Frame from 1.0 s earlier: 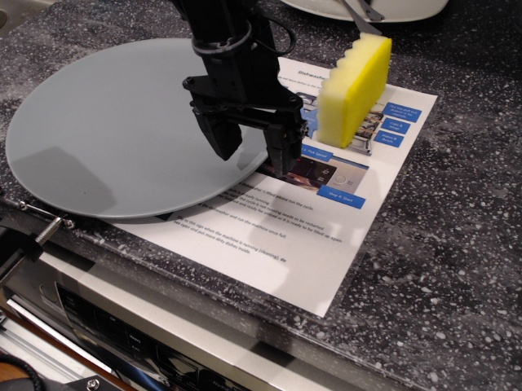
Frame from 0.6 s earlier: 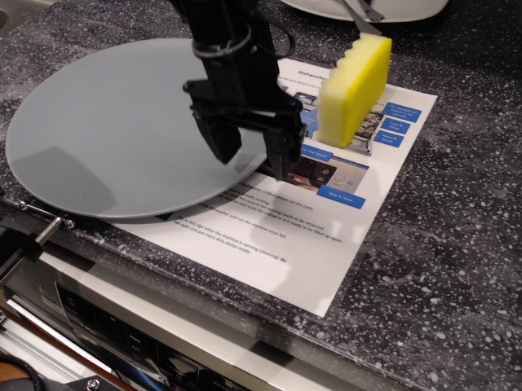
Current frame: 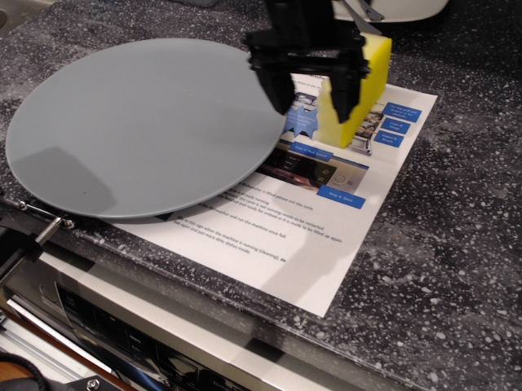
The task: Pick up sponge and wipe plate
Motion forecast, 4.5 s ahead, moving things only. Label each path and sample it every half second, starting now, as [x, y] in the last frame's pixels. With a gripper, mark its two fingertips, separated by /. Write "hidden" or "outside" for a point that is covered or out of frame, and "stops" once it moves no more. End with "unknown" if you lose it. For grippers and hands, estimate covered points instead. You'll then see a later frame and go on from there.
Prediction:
yellow sponge: [353, 90] [359, 91] [361, 86] [371, 84] [344, 46] [264, 91] [217, 111] [164, 68] [135, 64] [139, 82]
black robot gripper: [282, 114]/[343, 122] [321, 101]/[381, 110] [316, 91]/[375, 101] [335, 87]/[386, 97] [320, 46]/[350, 53] [228, 97]/[255, 107] [175, 121]/[199, 132] [129, 79]/[152, 89] [103, 77]/[126, 86] [105, 97]/[129, 107]

